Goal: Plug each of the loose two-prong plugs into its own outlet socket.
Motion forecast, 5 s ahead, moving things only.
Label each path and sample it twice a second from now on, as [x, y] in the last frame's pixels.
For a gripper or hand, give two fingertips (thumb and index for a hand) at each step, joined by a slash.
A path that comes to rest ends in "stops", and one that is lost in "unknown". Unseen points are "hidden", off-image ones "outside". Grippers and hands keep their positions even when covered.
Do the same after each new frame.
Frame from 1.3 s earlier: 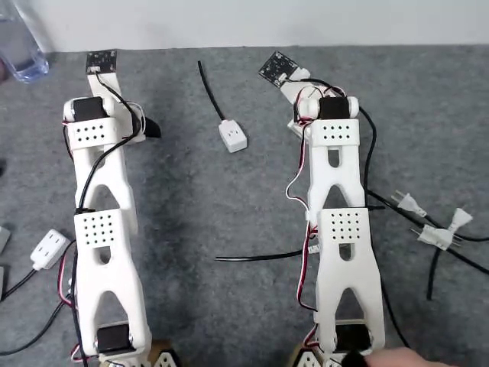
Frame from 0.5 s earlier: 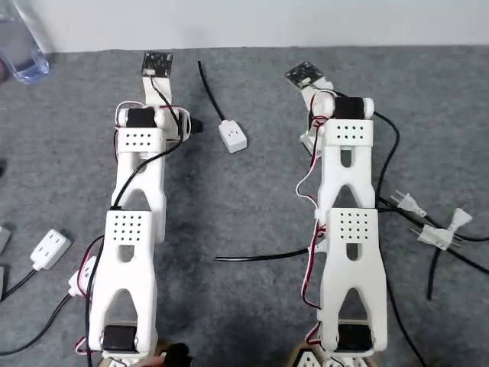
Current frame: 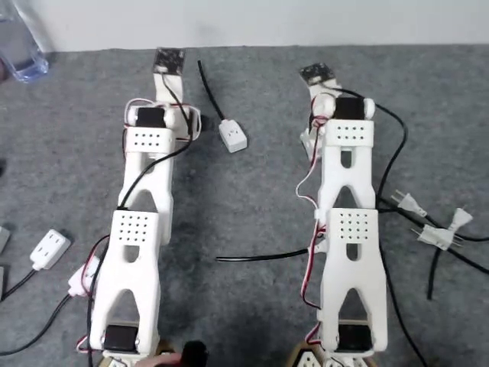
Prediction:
white outlet socket with black cord: [232, 135] [232, 135] [232, 135] [232, 136] [233, 137] [233, 139] [232, 143] [232, 154] [225, 180] [219, 185] [218, 186]
left gripper: [209, 128]/[179, 125] [211, 121]/[183, 117] [213, 115]/[187, 109] [215, 110]/[191, 104] [216, 116]/[193, 109] [218, 121]/[195, 113] [216, 126]/[199, 121] [210, 140]/[200, 140] [198, 166]/[193, 171] [187, 160]/[179, 167] [182, 133]/[165, 134]
right gripper: [314, 153]/[333, 143] [313, 157]/[332, 146] [312, 162]/[330, 149] stops
hand on the left: [186, 365]/[184, 357] [199, 362]/[195, 346] [212, 358]/[206, 336] [220, 356]/[214, 329] [210, 360]/[209, 341] [200, 364]/[205, 352] outside outside outside outside outside

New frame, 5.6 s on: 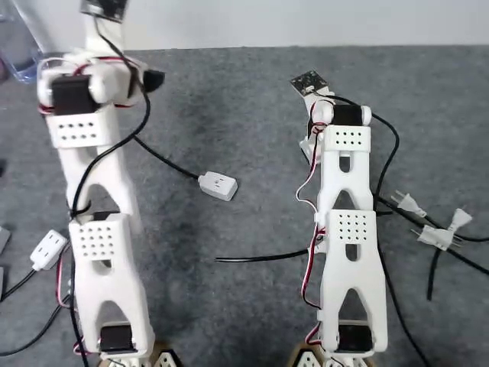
white outlet socket with black cord: [218, 186] [218, 186] [218, 186] [218, 186] [218, 186] [218, 186] [218, 186] [218, 186] [219, 186] [222, 180] [213, 205]
left gripper: [164, 75]/[133, 70] [141, 53]/[96, 55] [145, 82]/[94, 84] [162, 161]/[117, 158] [171, 197]/[136, 178] [190, 202]/[166, 170] [201, 203]/[189, 168] [207, 202]/[205, 168] [210, 202]/[214, 170] [209, 194]/[214, 168] [198, 217]/[201, 192]

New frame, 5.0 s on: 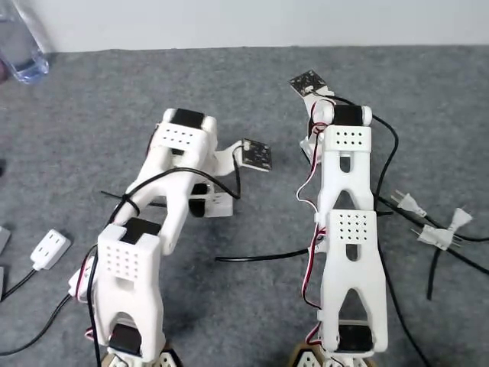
white outlet socket with black cord: [213, 205] [202, 223] stops
left gripper: [198, 217]/[201, 192] [190, 244]/[190, 212] [207, 236]/[190, 210] [224, 233]/[195, 211] [231, 243]/[199, 221] [211, 247]/[180, 226] [195, 253]/[169, 223] [190, 266]/[172, 217] [192, 252]/[176, 205] [206, 256]/[195, 210] [206, 259]/[196, 212]

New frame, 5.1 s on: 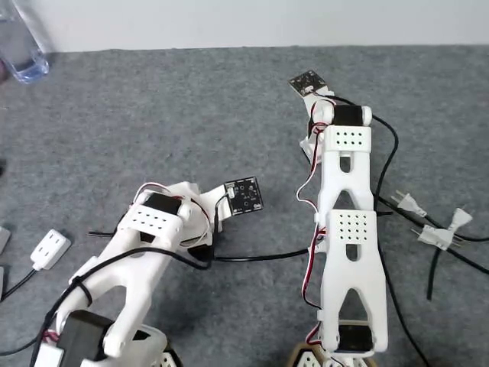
white outlet socket with black cord: [202, 223] [202, 223] [202, 221] [203, 219] [203, 216] [203, 213] [203, 210] [203, 209] [204, 199] stops
left gripper: [206, 259]/[195, 212] [206, 269]/[193, 218] [207, 265]/[194, 216] [208, 260]/[195, 213] [208, 249]/[195, 208] [207, 237]/[193, 202] [207, 226]/[192, 197] [207, 218]/[192, 195] [199, 204]/[183, 184] [210, 219]/[195, 185] [207, 222]/[200, 186]

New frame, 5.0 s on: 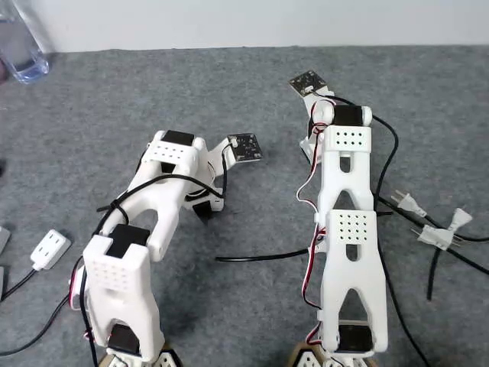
white outlet socket with black cord: [204, 199] [208, 199] [217, 215] [224, 222] [224, 225] stops
left gripper: [207, 222]/[200, 187] [205, 217]/[203, 188] [212, 231]/[214, 203] [219, 237]/[223, 208] [224, 241]/[227, 207] [244, 214]/[234, 186] [247, 138]/[213, 126] [194, 90]/[142, 84] [145, 91]/[72, 89] [139, 149]/[66, 147] [157, 204]/[99, 205]

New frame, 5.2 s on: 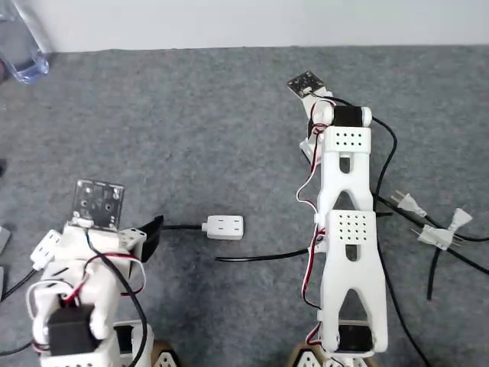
white two-prong plug with black cord: [324, 246] [324, 246] [324, 246] [324, 246] [324, 246] [324, 246] [324, 246] [324, 246] [326, 249] [328, 253] [329, 260]
left gripper: [163, 216]/[112, 219] [150, 213]/[103, 218] [149, 213]/[102, 220] [149, 213]/[102, 220] [150, 214]/[103, 220] stops
right gripper: [311, 165]/[329, 151] [321, 163]/[339, 150] [383, 130]/[404, 122] [390, 131]/[415, 123] [376, 203]/[401, 197] [345, 254]/[362, 237] [337, 259]/[345, 238] [328, 264]/[327, 239] [331, 263]/[327, 241] [334, 263]/[329, 244] [335, 266]/[332, 252]

